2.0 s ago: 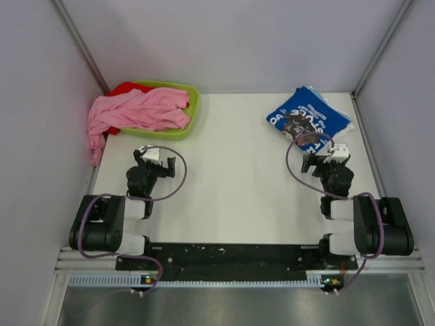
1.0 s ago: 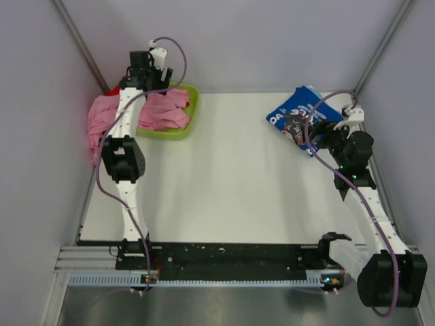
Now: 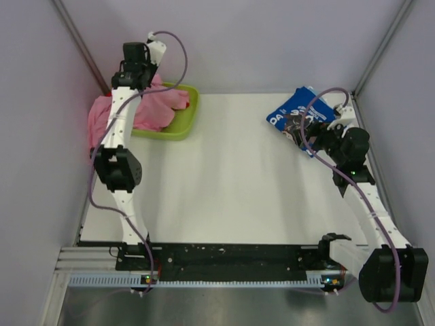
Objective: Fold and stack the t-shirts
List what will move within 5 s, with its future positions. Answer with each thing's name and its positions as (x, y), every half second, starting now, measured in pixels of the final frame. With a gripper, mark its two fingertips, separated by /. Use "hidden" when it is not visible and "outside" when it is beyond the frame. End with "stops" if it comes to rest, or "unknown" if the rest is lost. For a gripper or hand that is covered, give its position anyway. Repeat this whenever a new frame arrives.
pink t-shirt: (133, 111) (149, 117) (183, 181) (167, 185) (164, 183) (189, 187) (201, 187) (216, 164) (236, 131) (235, 134) (230, 153)
robot's left gripper: (145, 76)/(145, 76) (105, 55)/(105, 55) (157, 135)/(157, 135) (102, 152)/(123, 158) (146, 154)/(161, 168) (170, 151)/(180, 169) (199, 153)/(200, 173) (194, 162)/(195, 171) (191, 114)/(191, 114) (158, 163)/(162, 177) (186, 160)/(189, 180)
robot's right gripper: (294, 129)/(313, 128) (280, 129)/(297, 123) (277, 142)/(292, 137) (237, 192)/(251, 179) (217, 171)/(228, 165) (236, 178)/(237, 178) (257, 170)/(257, 170) (275, 157)/(275, 157) (298, 94)/(299, 94) (285, 151)/(285, 151) (281, 191)/(281, 191)

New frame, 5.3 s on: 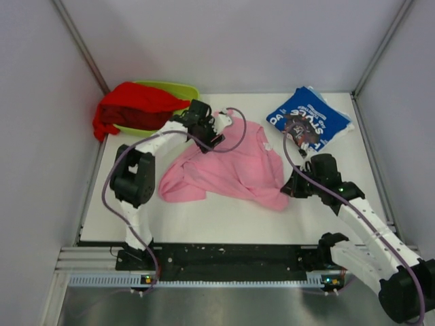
pink t-shirt: (228, 165) (228, 164) (225, 160) (238, 118) (241, 156) (221, 177) (224, 177) (226, 190) (226, 190) (224, 189) (216, 184)
robot's left gripper: (205, 139)/(212, 150) (200, 140)/(206, 147) (195, 139)/(195, 139) (98, 72)/(98, 72) (89, 105)/(89, 105) (134, 112)/(134, 112) (150, 128)/(150, 128) (151, 165)/(151, 165) (155, 165)/(155, 165) (156, 164)/(156, 164) (153, 161)/(153, 161)
robot's right gripper: (283, 189)/(283, 189) (284, 185)/(284, 185) (292, 169)/(292, 169) (344, 88)/(344, 88) (360, 100)/(361, 100) (300, 92)/(300, 92) (286, 116)/(286, 116) (283, 176)/(286, 177) (299, 165)/(307, 169) (276, 167)/(286, 167) (286, 171)/(287, 171)

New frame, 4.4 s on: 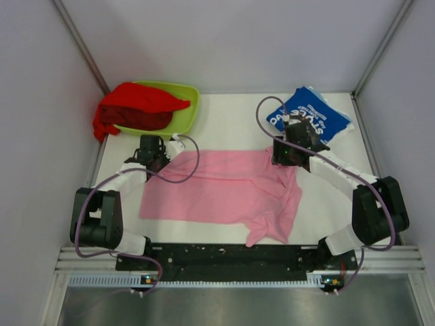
pink t-shirt: (226, 190) (218, 185) (210, 180) (217, 182) (228, 190) (230, 192) (226, 190) stops
robot's left gripper: (156, 164)/(156, 164) (155, 163)/(155, 163) (130, 127)/(130, 127) (96, 117)/(96, 117) (77, 144)/(77, 144) (135, 134)/(135, 134) (144, 144)/(144, 144) (146, 157)/(146, 157) (146, 167)/(151, 180) (149, 162)/(155, 176) (151, 175)/(154, 185)
robot's right gripper: (273, 160)/(286, 160) (285, 176)/(285, 176) (298, 126)/(298, 126) (375, 97)/(376, 97) outside (299, 90)/(300, 90) (295, 123)/(295, 124) (295, 139)/(295, 139) (290, 137)/(291, 137) (288, 127)/(297, 128) (268, 155)/(274, 150)

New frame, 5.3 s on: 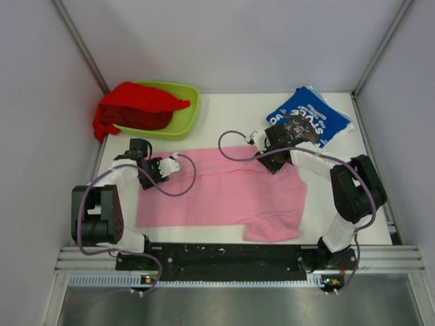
robot's left gripper: (151, 176)/(154, 186) (152, 179)/(153, 181) (152, 180)/(152, 180) (151, 177)/(151, 177) (147, 168)/(147, 168) (145, 165)/(145, 165) (152, 158)/(157, 172) (232, 171)/(230, 181) (236, 175)/(234, 185) (236, 180)/(236, 180) (236, 179)/(236, 179)
robot's right gripper: (269, 170)/(274, 164) (269, 173)/(273, 167) (266, 172)/(269, 168) (269, 168)/(269, 168) (265, 168)/(265, 168) (252, 180)/(252, 179) (240, 172)/(248, 165) (271, 185)/(281, 186) (268, 182)/(277, 185) (272, 186)/(273, 186) (275, 179)/(275, 179)

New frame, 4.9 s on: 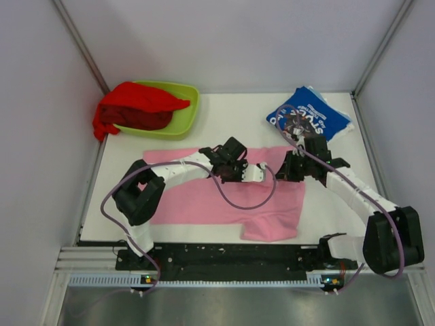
pink t-shirt: (224, 190) (224, 190) (224, 190) (225, 189) (226, 188) (226, 188) (226, 188) (226, 187) (227, 180) (225, 173) (224, 171)
robot's left gripper: (236, 178)/(236, 178) (239, 187)/(239, 187) (236, 185)/(231, 202) (185, 157)/(191, 170) (162, 161)/(170, 172) (163, 163)/(170, 179) (142, 213)/(146, 230) (145, 215)/(145, 216) (145, 193)/(145, 193) (148, 177)/(148, 177) (146, 175)/(148, 178)
robot's right gripper: (275, 178)/(275, 178) (282, 182)/(283, 182) (290, 175)/(298, 177) (293, 161)/(294, 161) (298, 146)/(299, 146) (279, 149)/(289, 147) (274, 230)/(272, 217) (281, 236)/(279, 229) (278, 199)/(278, 199) (280, 167)/(281, 167) (280, 162)/(280, 160)

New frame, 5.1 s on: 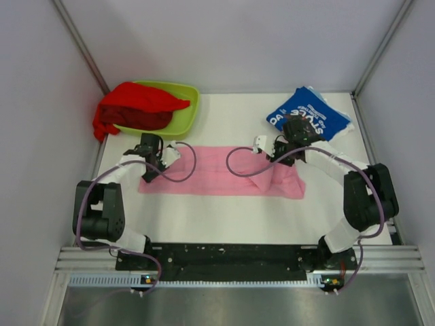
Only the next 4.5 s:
robot's left gripper: (145, 174)/(149, 179) (126, 157)/(136, 162) (144, 166)/(153, 172) (145, 172)/(154, 177) (151, 171)/(159, 177) (211, 150)/(216, 160) (252, 156)/(258, 164) (255, 162)/(256, 163) (248, 160)/(248, 160) (248, 152)/(248, 153)
robot's right gripper: (280, 162)/(280, 158) (282, 142)/(290, 136) (259, 182)/(273, 175) (267, 178)/(267, 178) (253, 159)/(258, 154) (272, 155)/(282, 152) (274, 175)/(277, 174) (281, 162)/(281, 162) (281, 152)/(282, 152) (281, 139)/(288, 138)

